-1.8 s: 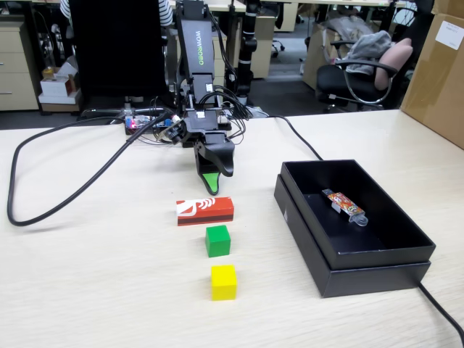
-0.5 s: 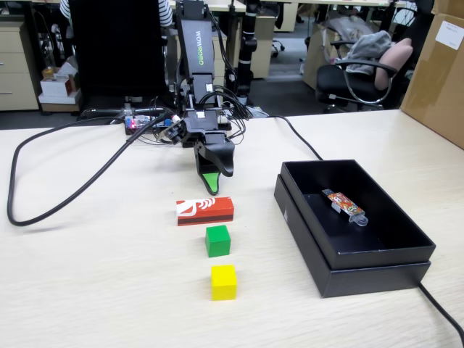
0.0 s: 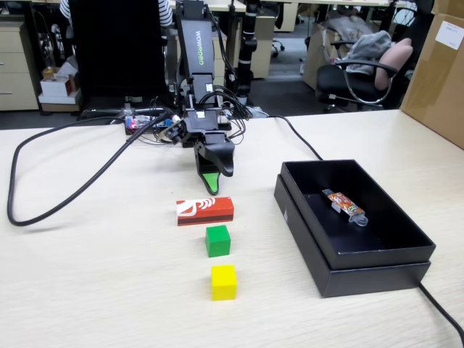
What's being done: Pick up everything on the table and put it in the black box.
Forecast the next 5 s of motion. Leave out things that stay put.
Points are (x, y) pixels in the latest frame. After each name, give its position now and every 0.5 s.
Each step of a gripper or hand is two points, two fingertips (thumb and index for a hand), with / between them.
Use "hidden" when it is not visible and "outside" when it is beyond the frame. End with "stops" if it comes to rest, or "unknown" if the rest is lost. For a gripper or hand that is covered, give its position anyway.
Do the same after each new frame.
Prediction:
red and white carton: (205, 211) (205, 211) (205, 211) (205, 211) (205, 211) (205, 211) (205, 211) (205, 211) (204, 207) (213, 190) (269, 147)
black robot gripper: (214, 194)/(228, 175) (213, 192)/(228, 180) (213, 191)/(228, 185) (213, 171)/(228, 175) (209, 162)/(218, 173) (205, 185)/(208, 200) (209, 202)/(211, 221) (210, 209)/(212, 226) (209, 207)/(210, 221) (216, 191)/(219, 202) (264, 146)/(276, 156)

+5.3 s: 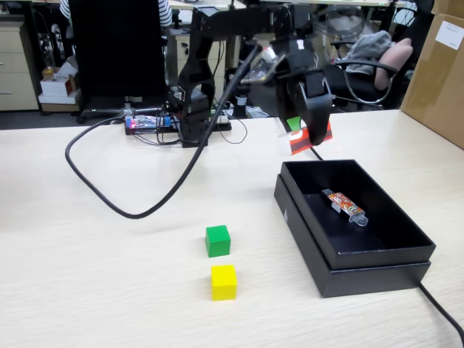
red and white carton: (310, 136) (326, 173) (323, 184) (320, 195) stops
green cube: (218, 241) (218, 241) (218, 241) (218, 241) (218, 241) (218, 241) (225, 231) (263, 180) (292, 156) (304, 174) (305, 185)
black robot gripper: (300, 136)/(316, 144) (322, 167)/(340, 179) (287, 168)/(305, 177) (253, 168)/(271, 175) (220, 213)/(229, 230) (217, 233)/(221, 252) (224, 231)/(228, 245) (259, 184)/(271, 193) (286, 162)/(303, 168) (300, 178)/(319, 183) (298, 156)/(327, 156)

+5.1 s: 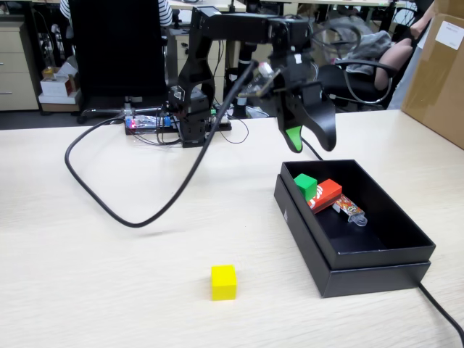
yellow cube: (223, 283) (223, 283) (223, 283) (223, 283) (223, 283) (223, 273) (229, 254) (266, 220) (303, 186) (324, 174) (322, 180)
black robot gripper: (298, 152)/(329, 150) (228, 196)/(240, 207) (216, 245)/(225, 261) (217, 258)/(224, 275) (217, 271)/(223, 289) (218, 270)/(222, 287) (225, 254)/(229, 269) (261, 220)/(271, 231) (296, 186)/(313, 194) (315, 171)/(339, 177) (308, 157)/(335, 154)
human hand on the left: (410, 36)/(408, 39) (378, 42)/(380, 46) (380, 39)/(382, 43) outside outside outside (316, 47)/(318, 51) outside outside (175, 41)/(178, 43) (131, 36)/(132, 41)
human hand on the right: outside outside outside outside (385, 65)/(387, 71) (377, 66)/(380, 72) (355, 68)/(359, 73) (302, 72)/(306, 78) (249, 77)/(253, 83) (215, 74)/(218, 80) (226, 56)/(230, 60)

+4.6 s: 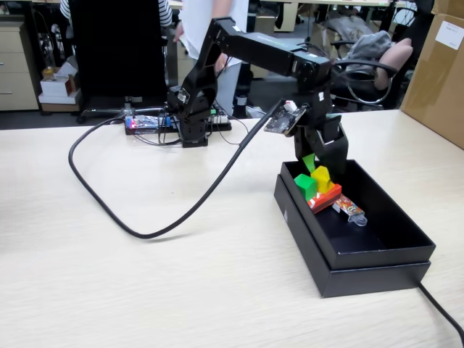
black robot gripper: (314, 174)/(339, 180) (306, 151)/(334, 145) (267, 158)/(291, 151) (210, 189)/(223, 190) (212, 191)/(226, 182) (214, 192)/(228, 175) (215, 191)/(229, 170) stops
human hand on the left: (175, 41)/(178, 43) (116, 34)/(115, 41) (95, 27)/(92, 38) (128, 24)/(123, 41) (140, 41)/(135, 50) (135, 55)/(131, 60) (90, 58)/(90, 66) (86, 56)/(89, 61) outside outside outside
human hand on the right: (214, 70)/(216, 75) (231, 50)/(234, 55) (240, 40)/(244, 43) outside outside (193, 43)/(196, 49) (143, 36)/(148, 42) (133, 33)/(136, 38) outside outside (213, 39)/(214, 44)

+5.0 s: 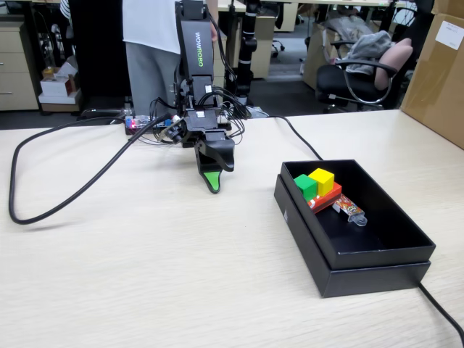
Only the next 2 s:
human hand on the right: (213, 38)/(214, 43) (214, 52)/(215, 58) outside outside outside

